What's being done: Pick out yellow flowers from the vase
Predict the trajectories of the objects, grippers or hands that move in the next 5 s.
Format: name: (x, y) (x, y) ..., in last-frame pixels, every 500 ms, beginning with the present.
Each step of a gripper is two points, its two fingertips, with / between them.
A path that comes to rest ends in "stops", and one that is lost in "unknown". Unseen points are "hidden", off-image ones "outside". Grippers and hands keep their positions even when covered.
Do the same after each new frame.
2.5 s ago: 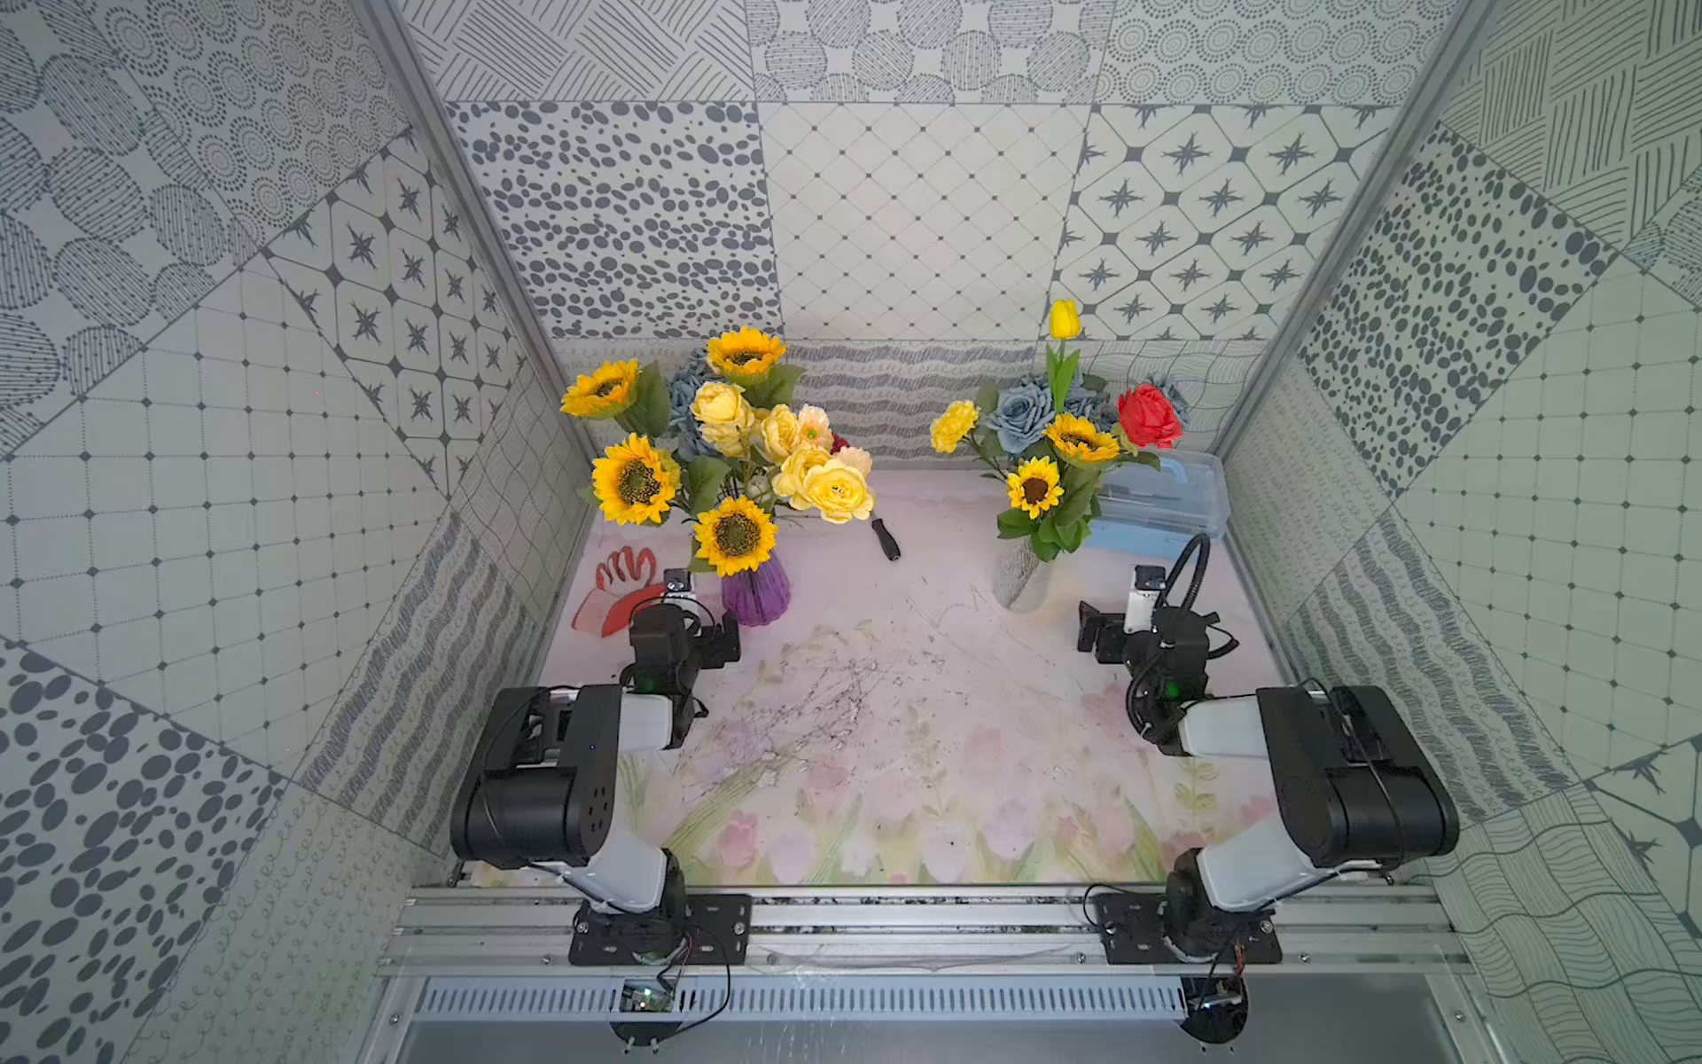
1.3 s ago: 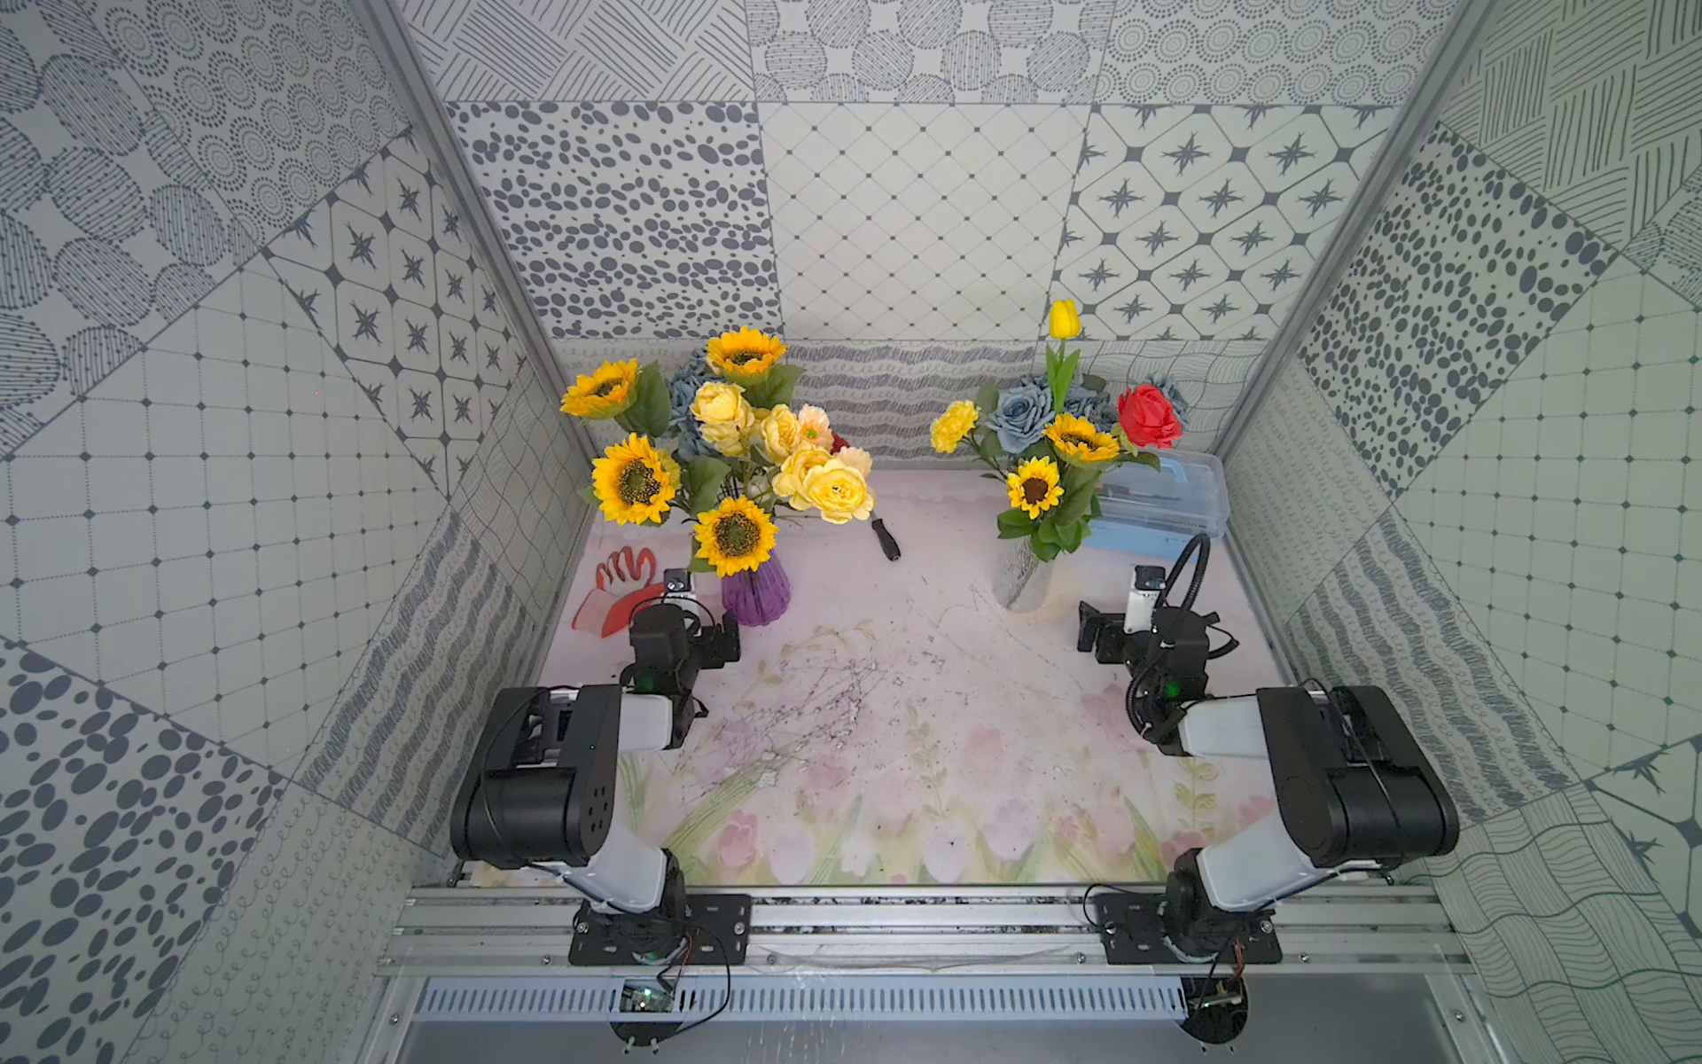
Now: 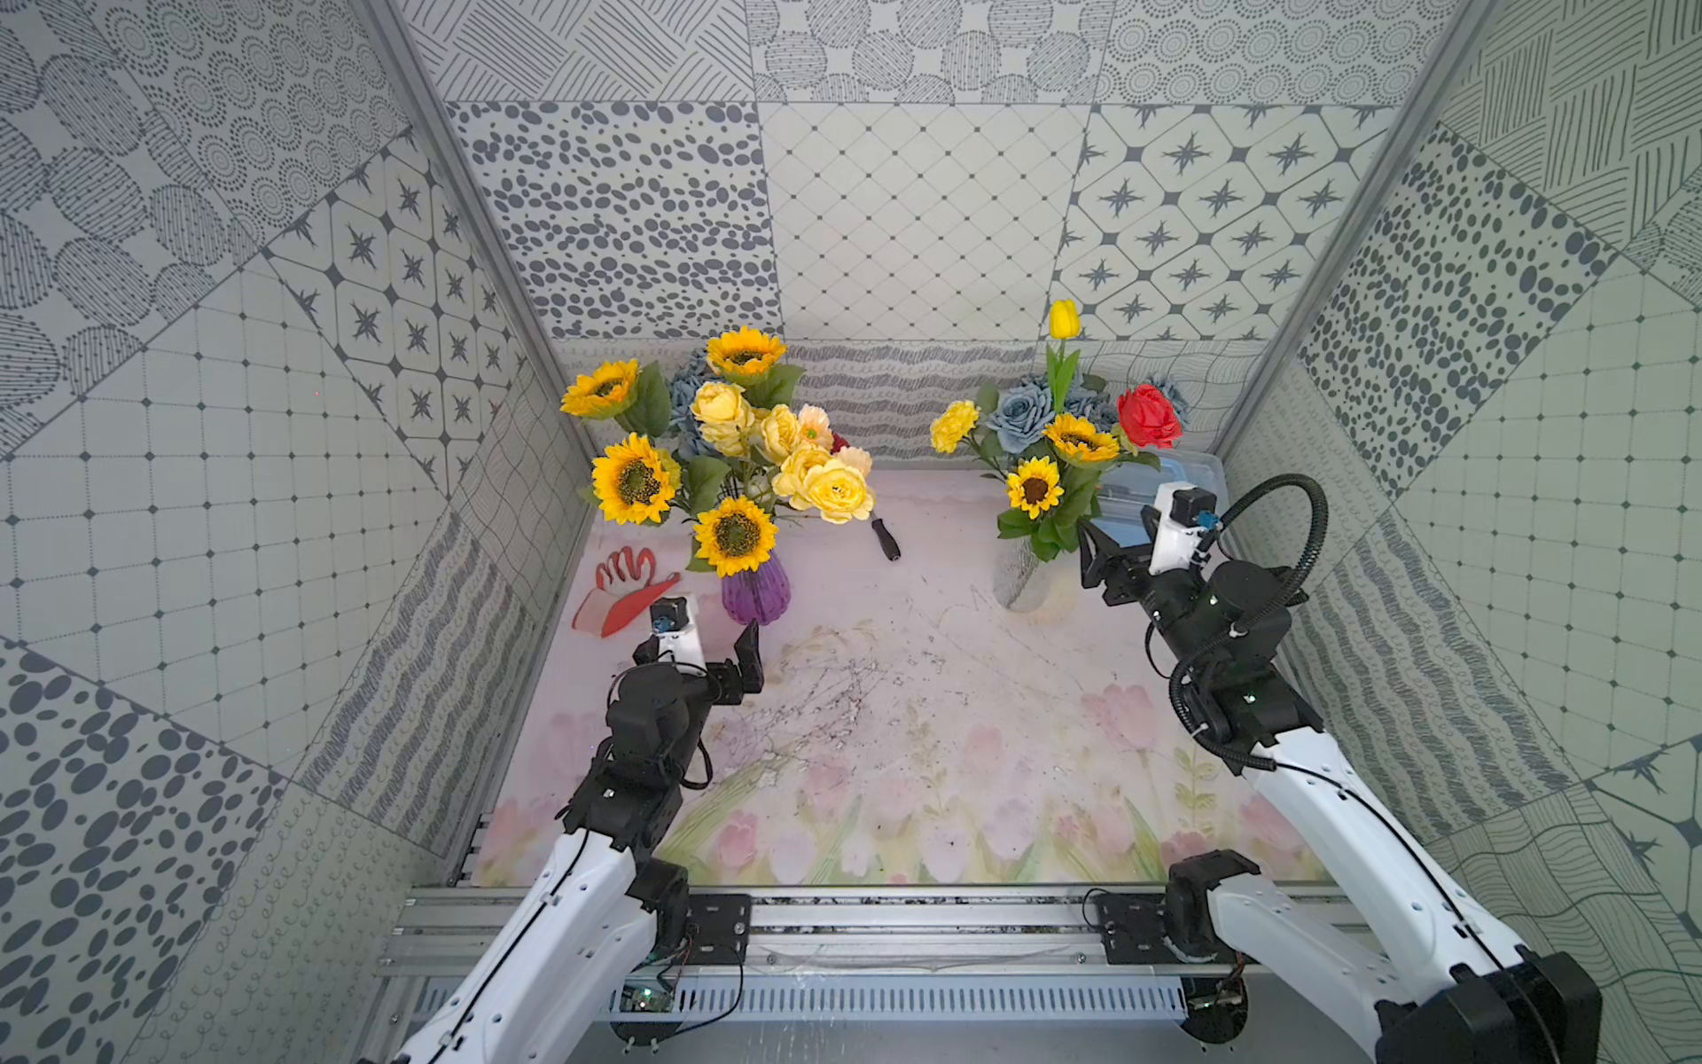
two-headed sunflower stem: (1072, 468) (1072, 468) (1072, 468) (1072, 468) (1072, 467) (1072, 468) (1064, 471) (1088, 447) (1105, 436) (1080, 481) (1044, 541)
robot's left gripper: (683, 624)/(753, 623) (743, 635)/(807, 646) (767, 629)/(829, 643) (771, 629)/(834, 645) (771, 621)/(835, 639) (772, 613)/(834, 631) (775, 614)/(836, 634) (788, 617)/(848, 639) (804, 606)/(864, 635) (814, 599)/(873, 633) (843, 601)/(896, 640)
robot's right gripper: (1077, 521)/(1138, 511) (1044, 491)/(1085, 486) (1013, 520)/(1055, 512) (1007, 525)/(1066, 509) (1008, 502)/(1066, 489) (1015, 479)/(1051, 472) (1017, 479)/(1040, 472) (1040, 457)/(1063, 452) (1061, 420)/(1085, 414) (1050, 453)/(1069, 447) (1015, 530)/(1030, 524)

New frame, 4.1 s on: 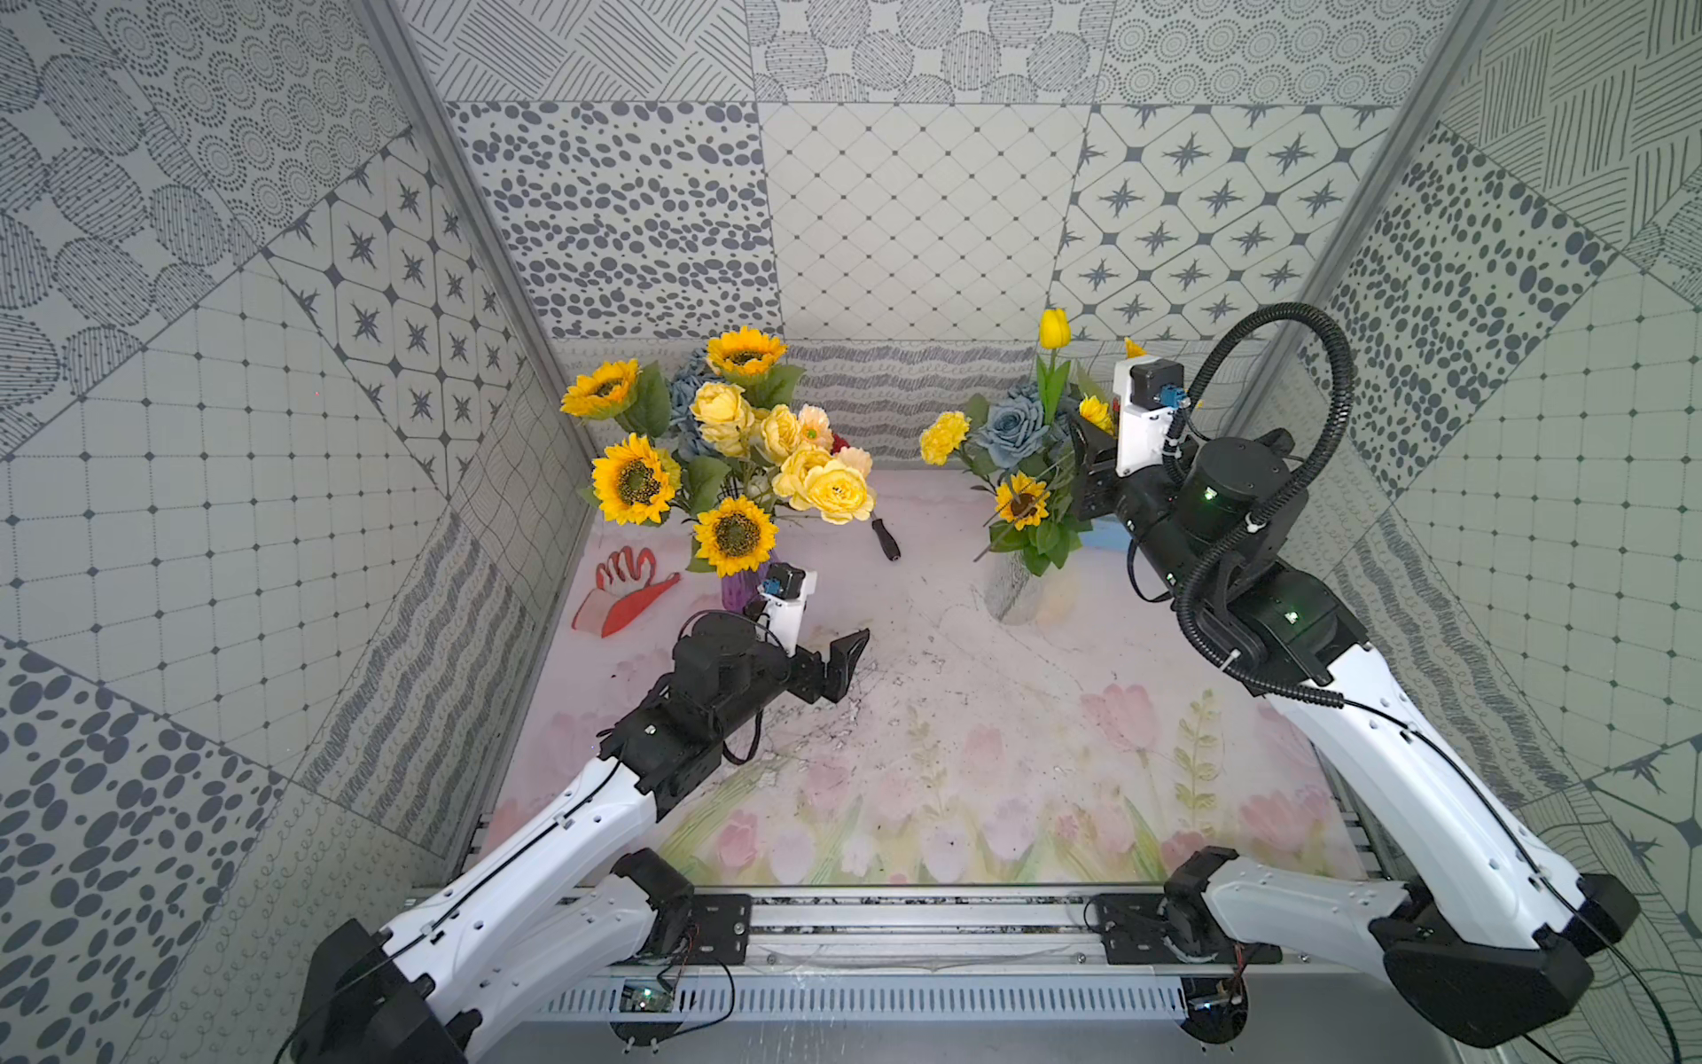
two-headed sunflower stem: (1109, 434) (1073, 493) (1037, 553) (1007, 605) (1005, 624) (1003, 643) (957, 660) (915, 661) (887, 655) (877, 637) (875, 625)
robot's left gripper: (806, 604)/(866, 634) (817, 598)/(875, 634) (856, 602)/(907, 643) (922, 613)/(963, 659) (954, 637)/(976, 666) (972, 659)/(973, 661) (927, 675)/(928, 676) (879, 680)/(880, 680) (863, 685)/(865, 686) (853, 671)/(855, 671) (864, 643)/(883, 644)
robot's right gripper: (1067, 418)/(1090, 412) (1045, 467)/(1064, 460) (1010, 537)/(1025, 532) (990, 591)/(1002, 586) (980, 600)/(991, 597) (985, 610)/(996, 606) (948, 634)/(961, 630) (897, 630)/(915, 624) (888, 623)/(920, 611) (950, 592)/(997, 575) (1018, 588)/(1070, 581)

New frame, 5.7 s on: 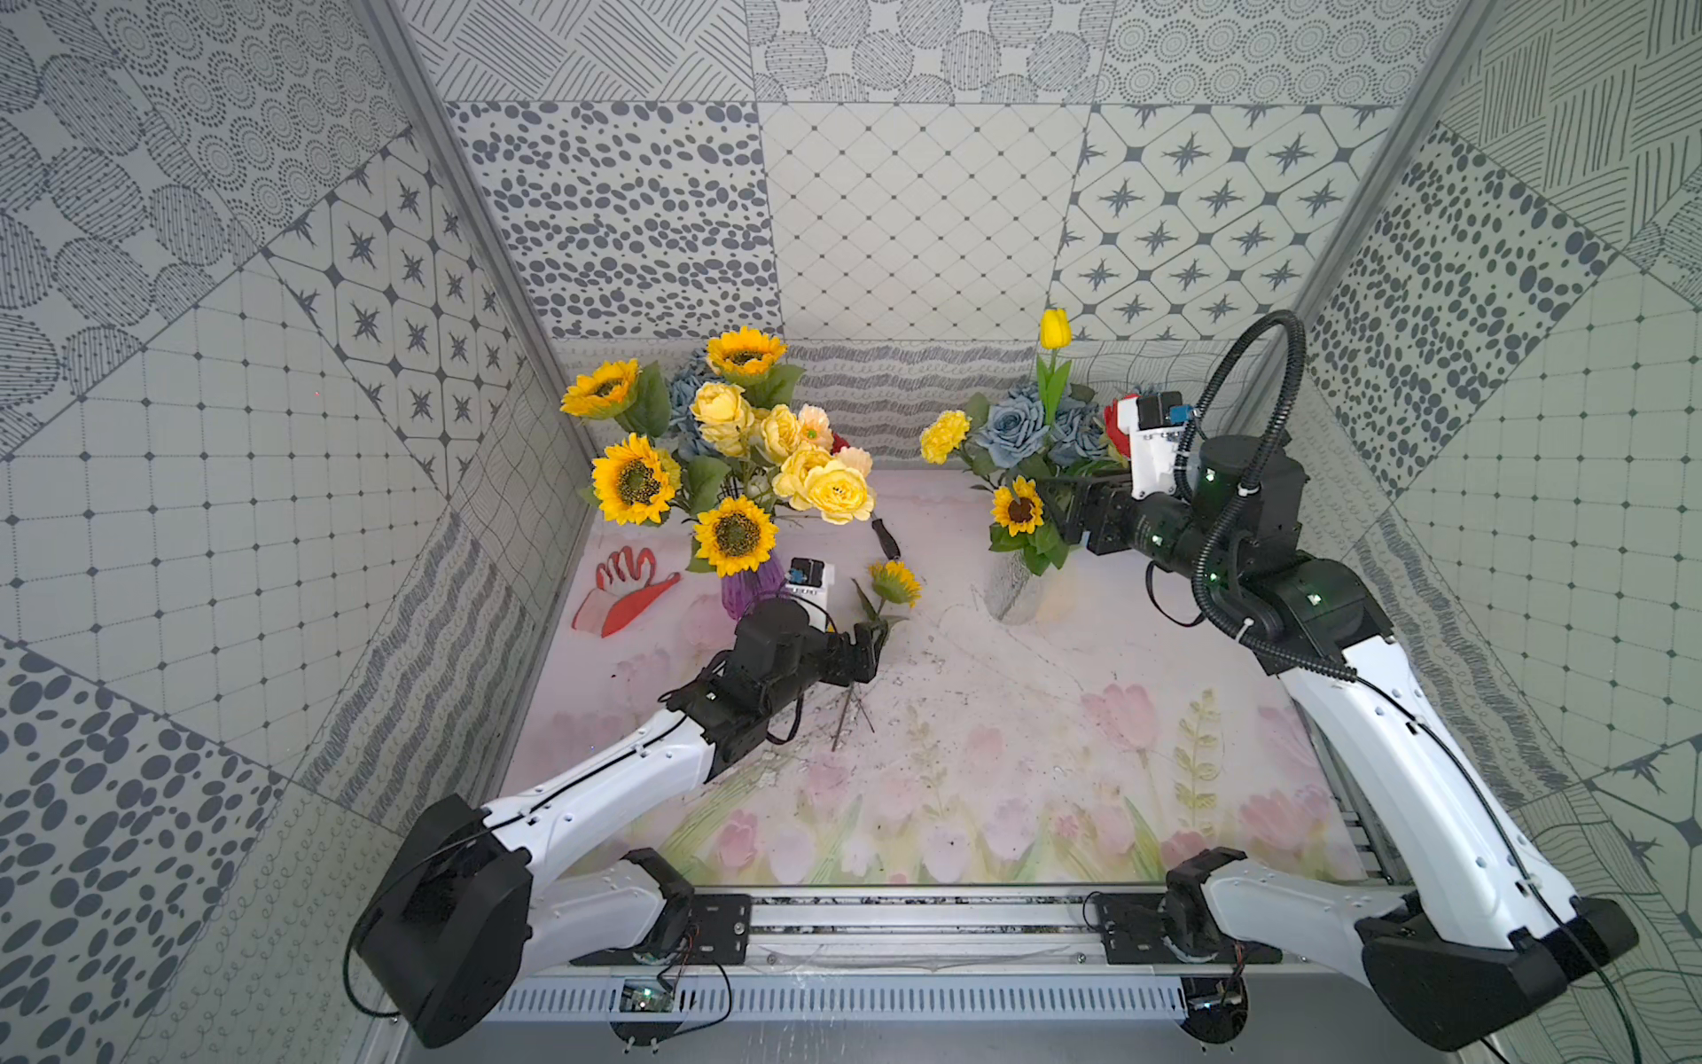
small sunflower: (1018, 527) (1018, 527) (1018, 527) (1018, 524) (1017, 526) (1016, 527) (1017, 528) (1018, 529) (1013, 527) (1012, 495) (1006, 486)
robot's left gripper: (830, 618)/(885, 627) (808, 630)/(862, 645) (811, 630)/(855, 644) (834, 618)/(875, 631) (849, 608)/(885, 621) (857, 607)/(890, 619) (861, 602)/(898, 616) (869, 604)/(894, 614) (869, 599)/(899, 611) (874, 581)/(929, 618) (911, 545)/(963, 596)
robot's right gripper: (1038, 485)/(1090, 478) (1012, 540)/(1041, 542) (1032, 530)/(1063, 536) (1020, 519)/(1048, 526) (1021, 507)/(1041, 512) (1025, 506)/(1035, 508) (1016, 502)/(1044, 510) (1031, 507)/(1042, 510) (1031, 510)/(1034, 510) (1024, 468)/(1026, 469) (1028, 461)/(1029, 462)

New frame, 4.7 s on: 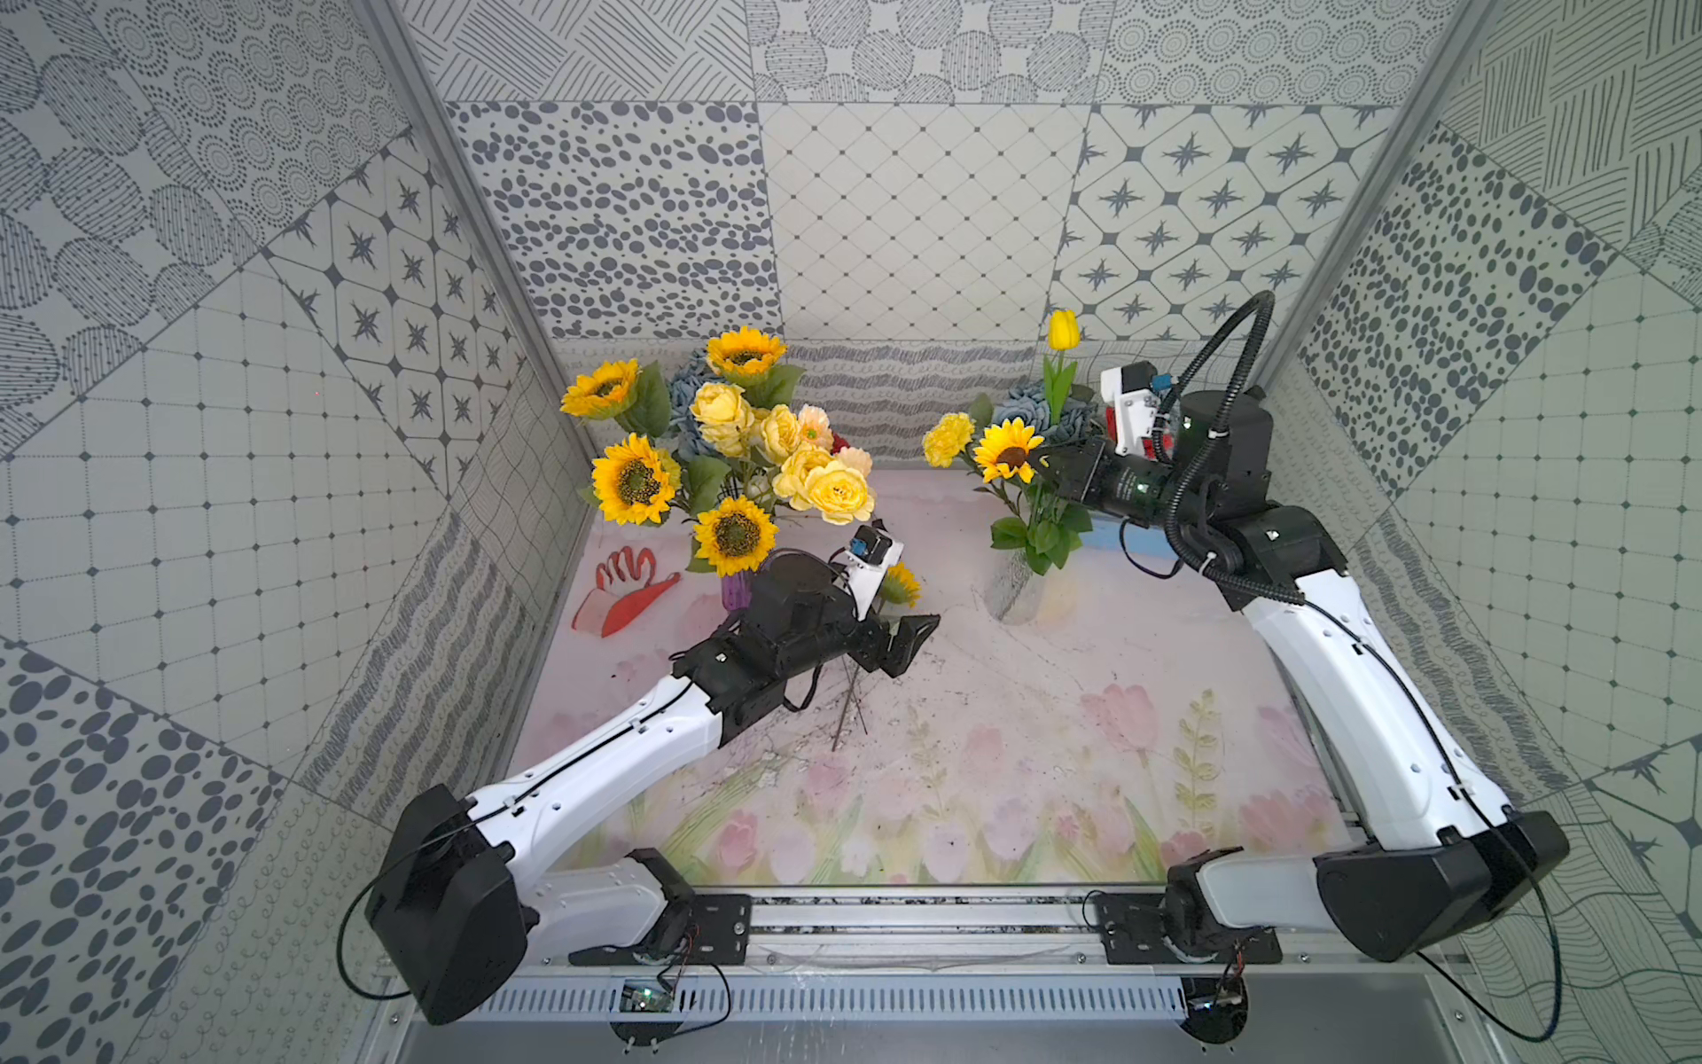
small sunflower: (1013, 479) (1003, 489) (962, 530) (959, 533) (955, 542) (950, 551) (949, 555) (962, 536) (935, 561) (910, 591) (916, 610)
robot's left gripper: (884, 578)/(937, 620) (920, 535)/(971, 588) (940, 533)/(986, 590) (946, 542)/(980, 584) (959, 558)/(970, 572) (938, 556)/(977, 608) (947, 558)/(968, 582) (961, 567)/(962, 568) (935, 585)/(937, 586) (905, 647)/(907, 647) (899, 678)/(901, 679)
robot's right gripper: (1029, 455)/(1031, 456) (1024, 470)/(1025, 471) (989, 509)/(989, 510) (984, 514)/(984, 516) (990, 507)/(989, 508) (987, 515)/(986, 516) (981, 540)/(980, 542) (993, 529)/(990, 532) (1093, 491)/(1098, 511) (1072, 488)/(1112, 495) (1071, 512)/(1118, 512)

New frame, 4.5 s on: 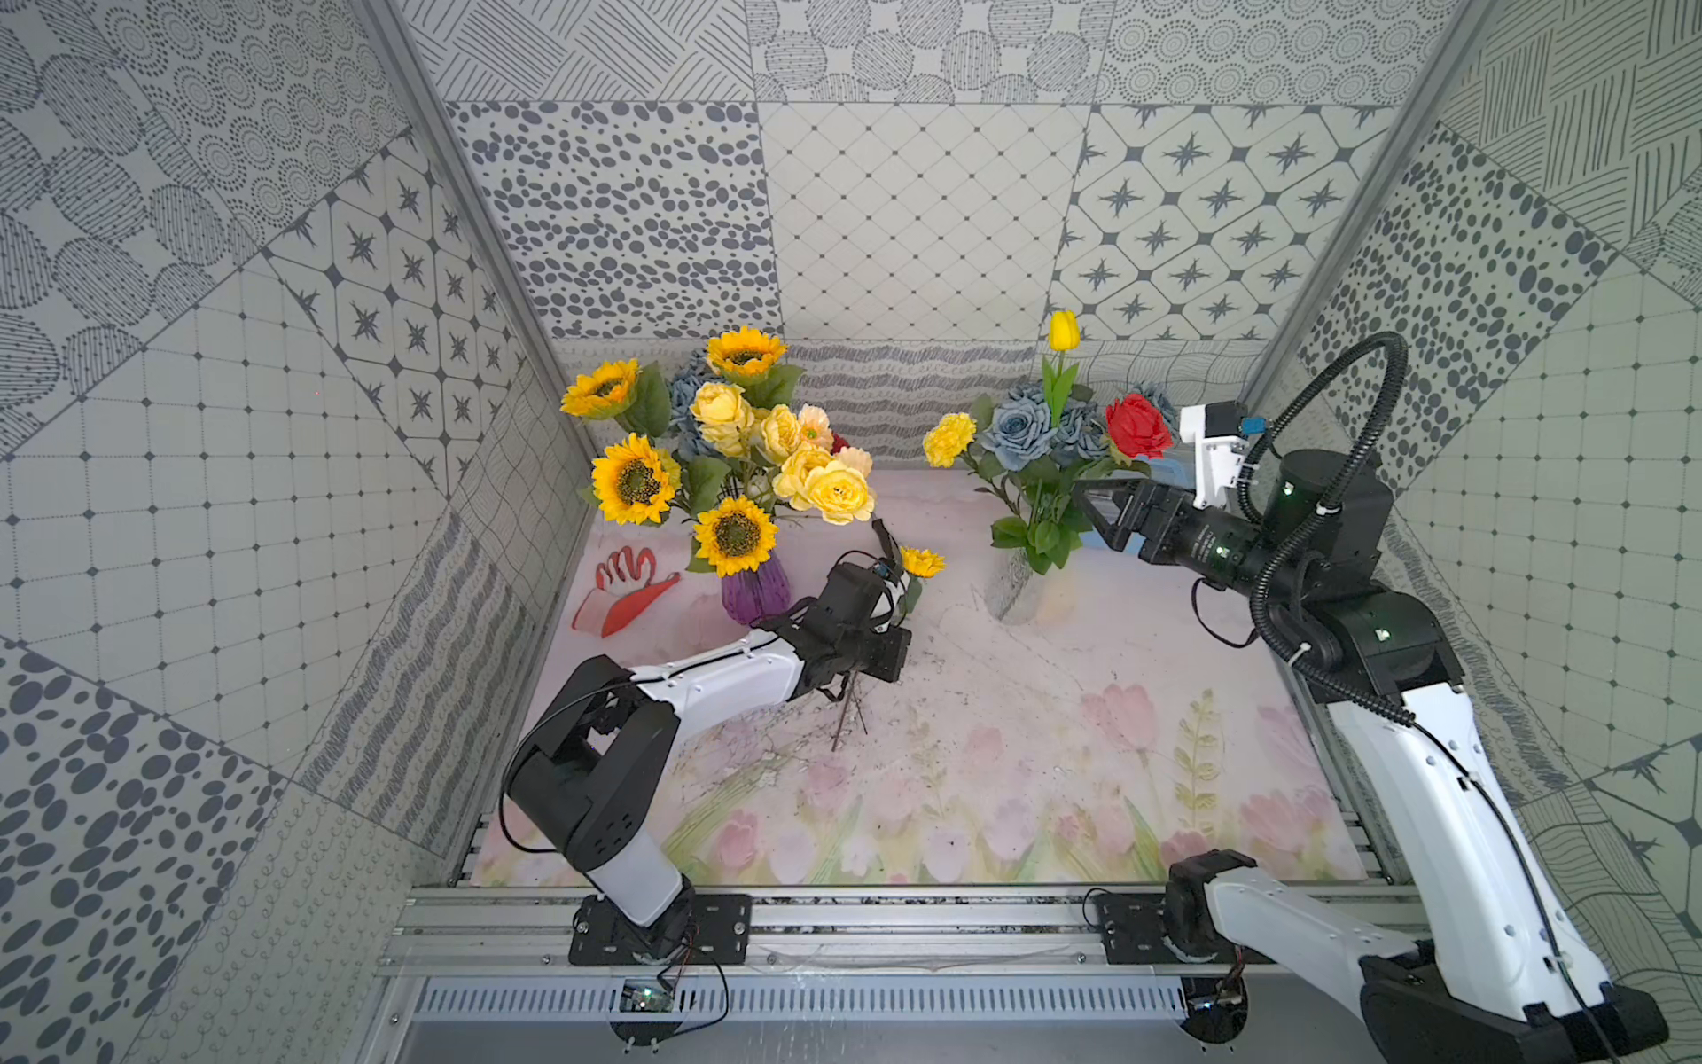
small sunflower: (910, 591) (916, 610) (922, 629) stops
yellow tulip: (1053, 410) (1053, 410) (1053, 410) (1053, 410) (1054, 410) (1058, 410) (1050, 412) (1066, 404) (1104, 386) (1081, 460) (1021, 529)
robot's left gripper: (905, 647)/(907, 647) (899, 678)/(901, 679) (879, 661)/(909, 666) (867, 596)/(917, 607) (862, 566)/(918, 588) (864, 564)/(920, 588) (860, 567)/(915, 592) (858, 563)/(915, 590) (863, 553)/(926, 585) (908, 558)/(960, 605) (950, 574)/(990, 626)
robot's right gripper: (1072, 488)/(1112, 495) (1071, 512)/(1118, 512) (1071, 485)/(1120, 486) (1066, 393)/(1125, 395) (1031, 366)/(1088, 367) (1026, 376)/(1061, 374) (1035, 378)/(1042, 378) (1058, 360)/(1062, 360) (1109, 328)/(1114, 327) (1049, 457)/(1052, 456) (1012, 502)/(1015, 501)

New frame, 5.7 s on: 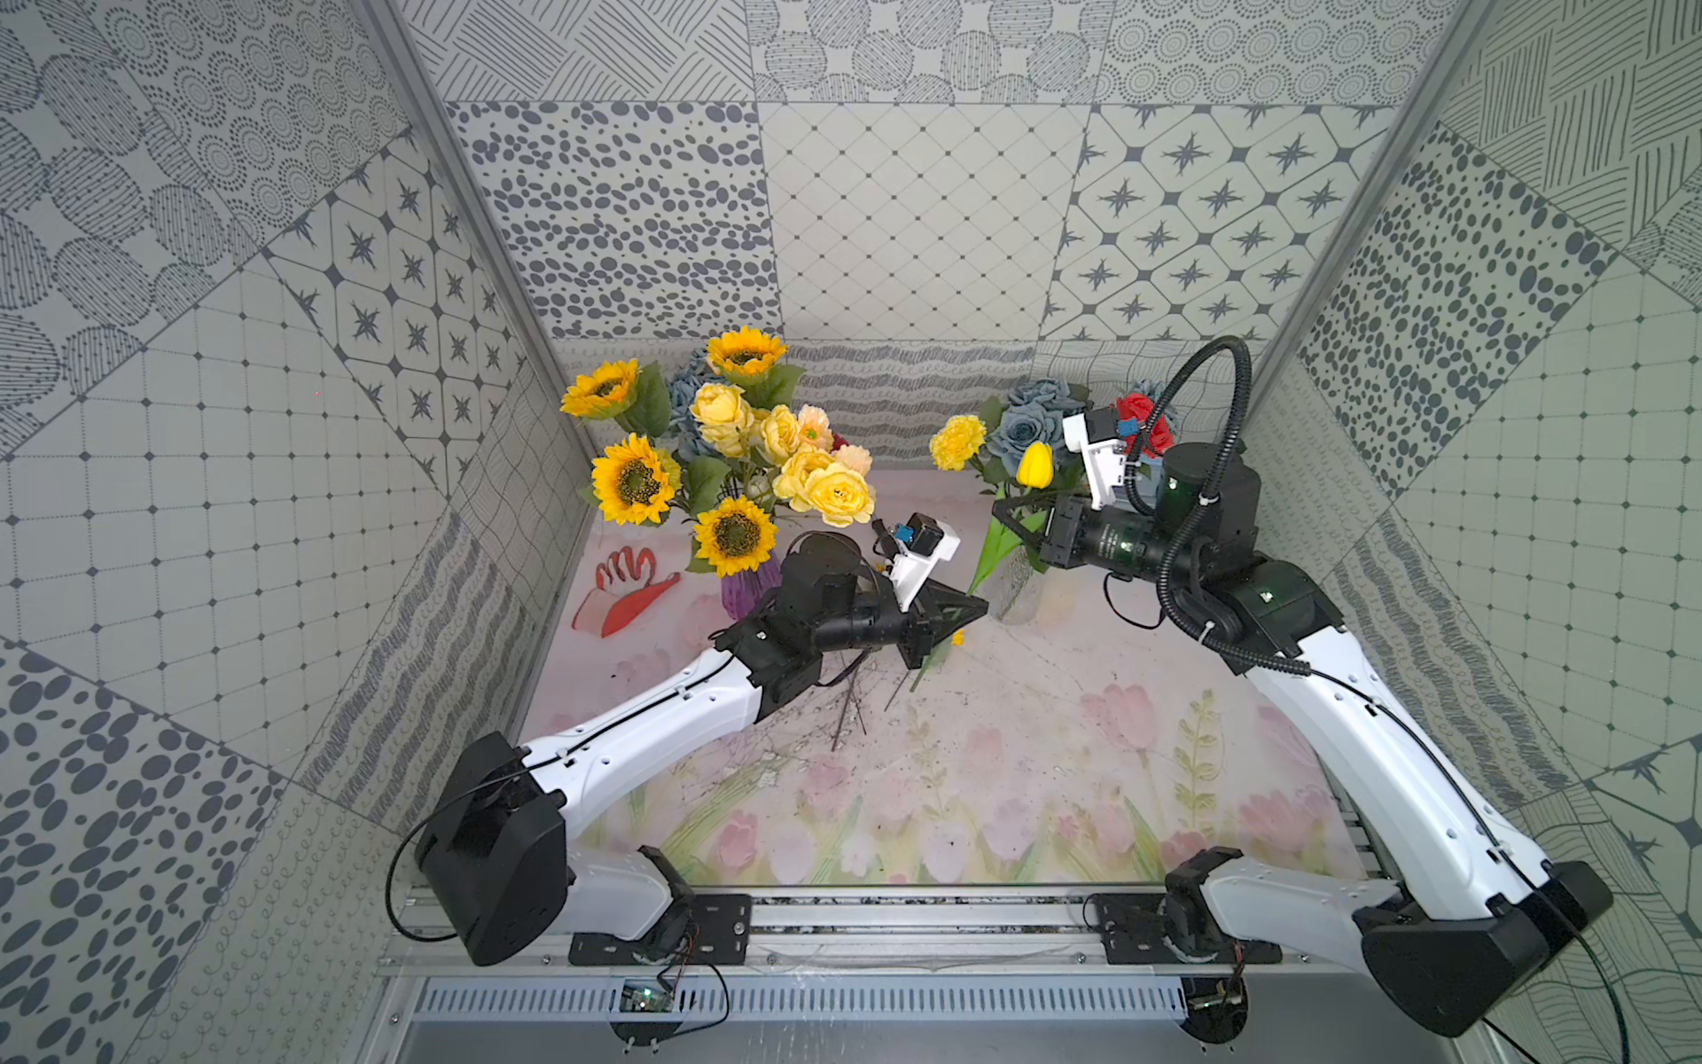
yellow tulip: (992, 556) (955, 577) (906, 614) (881, 644) (882, 662) stops
robot's left gripper: (985, 606)/(986, 607) (954, 628)/(956, 629) (903, 660)/(904, 661) (879, 685)/(881, 686) (859, 667)/(906, 671) (862, 621)/(919, 626) (900, 566)/(955, 570) (952, 514)/(996, 520) (979, 495)/(1016, 502) (981, 488)/(1017, 495) (949, 483)/(995, 487)
robot's right gripper: (993, 508)/(995, 508) (1007, 518)/(1050, 514) (1028, 558)/(1079, 554) (1036, 593)/(1089, 589) (1036, 594)/(1089, 591) (1031, 594)/(1083, 590) (1039, 596)/(1088, 588) (1051, 623)/(1096, 617) (1057, 653)/(1098, 648) stops

